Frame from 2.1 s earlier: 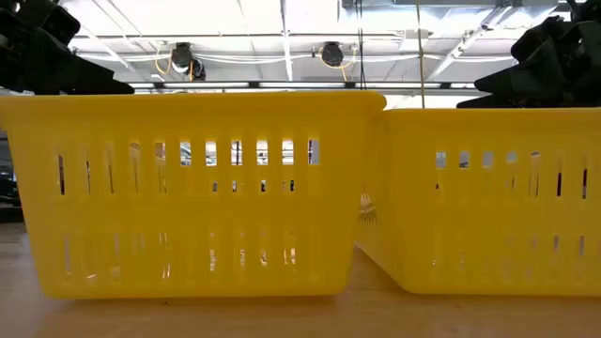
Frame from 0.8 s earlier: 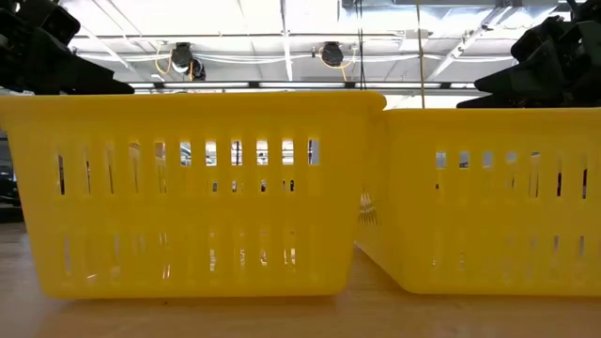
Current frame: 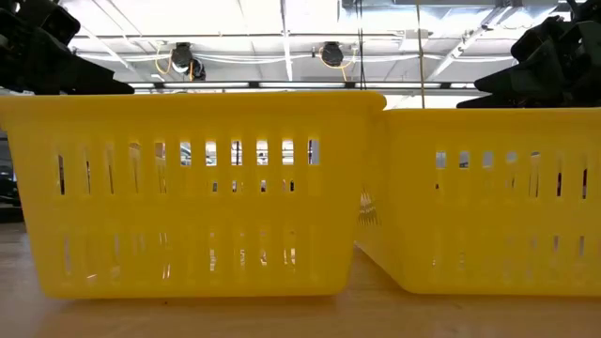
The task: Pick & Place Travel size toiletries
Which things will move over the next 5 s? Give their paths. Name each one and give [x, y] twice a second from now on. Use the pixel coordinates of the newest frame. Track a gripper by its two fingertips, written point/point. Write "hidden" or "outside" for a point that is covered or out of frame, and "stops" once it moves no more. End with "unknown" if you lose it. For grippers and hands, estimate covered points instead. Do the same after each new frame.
robot's left gripper: [137, 90]/[116, 77] [137, 90]/[116, 77] [137, 90]/[116, 77] [145, 82]/[134, 77] [146, 70]/[136, 51] [152, 134]/[157, 116] [115, 185]/[134, 182] [127, 208]/[148, 208] [132, 213]/[136, 213] [165, 152]/[165, 152] [239, 24]/[239, 24]

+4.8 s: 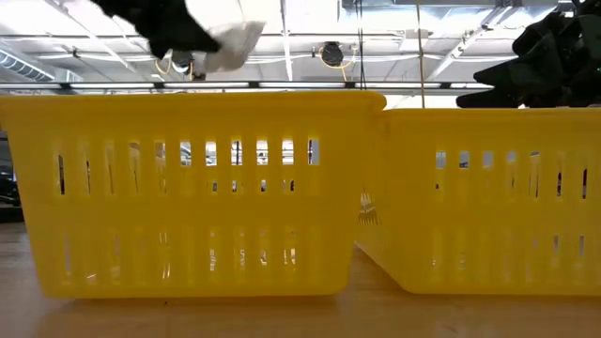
white toiletry packet: [229, 48] [277, 37] [310, 54] [349, 69] [361, 77] [360, 83] [360, 85] [360, 85] [360, 85] hidden hidden
robot's left gripper: [225, 43]/[225, 43] [269, 44]/[269, 44] [305, 61]/[305, 61] [340, 72]/[341, 72] [349, 81]/[349, 81] [348, 84]/[348, 84] [346, 89]/[346, 89] [346, 89]/[346, 89] [346, 87]/[347, 87] [357, 31]/[371, 24] [318, 58]/[338, 62]
robot's right gripper: [477, 116]/[459, 133] [477, 116]/[459, 133] [474, 69]/[456, 93] [464, 62]/[454, 89] [450, 76]/[447, 101] [398, 76]/[403, 99] [379, 57]/[382, 83] [376, 71]/[378, 86] [377, 78]/[377, 78] [378, 104]/[378, 104] [408, 143]/[408, 143]

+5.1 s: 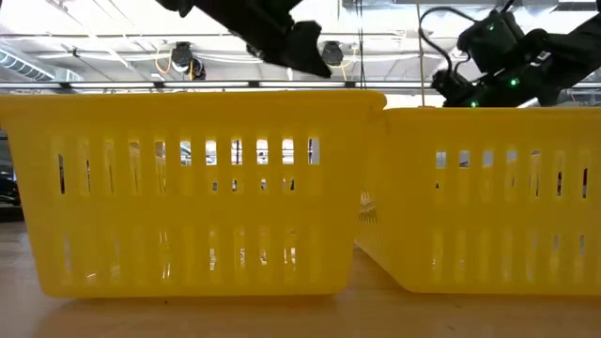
robot's left gripper: [311, 71]/[330, 76] [303, 89]/[323, 90] [309, 93]/[328, 89] [301, 106]/[318, 105] [211, 161]/[229, 169] [189, 180]/[211, 183] [189, 199]/[210, 199] [194, 199]/[205, 199] [204, 198]/[204, 198] [189, 187]/[193, 188] [172, 187]/[189, 192]
robot's right gripper: [421, 149]/[421, 149] [438, 158]/[438, 158] [430, 163]/[440, 161] [408, 148]/[425, 151] [385, 117]/[388, 135] [384, 102]/[383, 121] [384, 102]/[383, 121] [384, 106]/[384, 124] [384, 106]/[384, 124] [385, 109]/[385, 128] [387, 115]/[386, 132]

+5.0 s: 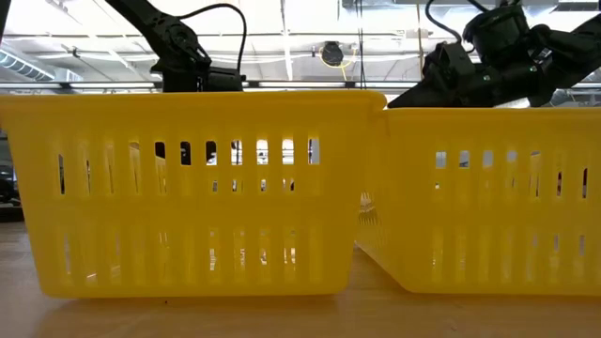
printed white toiletry tube: hidden hidden hidden hidden [285, 135] [312, 98] [317, 91] [319, 93] [319, 95] hidden hidden
robot's left gripper: [172, 187]/[189, 192] [186, 197]/[203, 196] [196, 207]/[205, 204] [223, 188]/[223, 188] [278, 127]/[278, 127] [309, 92]/[309, 92] [309, 95]/[309, 95] [310, 94]/[310, 94] [330, 57]/[334, 60] [323, 40]/[336, 42] [309, 83]/[321, 84]
robot's right gripper: [387, 115]/[386, 132] [387, 117]/[387, 134] [387, 116]/[387, 134] [387, 116]/[387, 133] [385, 95]/[381, 114] [355, 74]/[355, 93] [319, 77]/[323, 94] [320, 92]/[321, 96] [325, 113]/[326, 113] [369, 137]/[369, 137] [412, 163]/[412, 163]

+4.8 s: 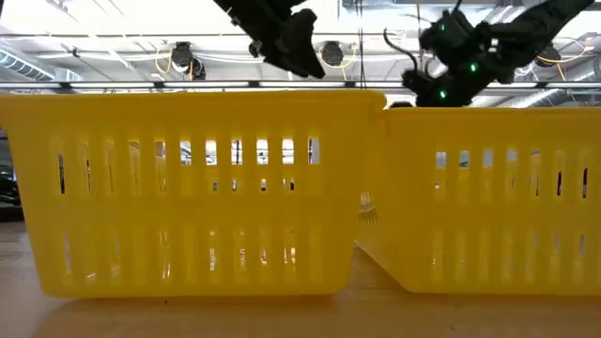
robot's left gripper: [311, 75]/[324, 75] [310, 83]/[323, 83] [310, 83]/[323, 82] [309, 84]/[322, 83] [309, 84]/[322, 84] [308, 86]/[321, 86] [307, 88]/[320, 87] [307, 88]/[320, 87] [306, 89]/[319, 89] [302, 97]/[312, 97] [261, 154]/[264, 153]
robot's right gripper: [402, 148]/[402, 148] [423, 174]/[424, 174] [428, 179]/[433, 179] [415, 153]/[432, 155] [415, 157]/[421, 158] [440, 196]/[440, 196] [432, 181]/[432, 181] [455, 188]/[455, 188] [454, 203]/[454, 203] [438, 159]/[438, 159] [387, 93]/[387, 93]

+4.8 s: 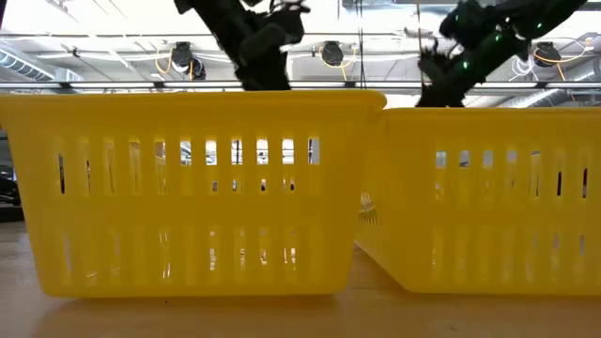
small white toiletry item: hidden hidden hidden hidden hidden [314, 100] [320, 96] [330, 91] [332, 89] [334, 88] [346, 100]
robot's left gripper: [291, 119]/[296, 115] [248, 182]/[252, 180] [263, 200]/[269, 201] [255, 218]/[258, 224] [255, 219]/[255, 220] [288, 127]/[288, 127] [310, 100]/[310, 100] [311, 100]/[311, 100] [312, 99]/[312, 100] [324, 80]/[328, 81] [301, 46]/[314, 46]
robot's right gripper: [406, 121]/[406, 121] [376, 74]/[376, 77] [365, 71]/[362, 82] [361, 55]/[357, 67] [364, 61]/[359, 72] [366, 76]/[364, 95] [359, 76]/[358, 103] [320, 88]/[324, 114] [319, 96]/[321, 108] [321, 102]/[321, 106] [336, 122]/[337, 125]

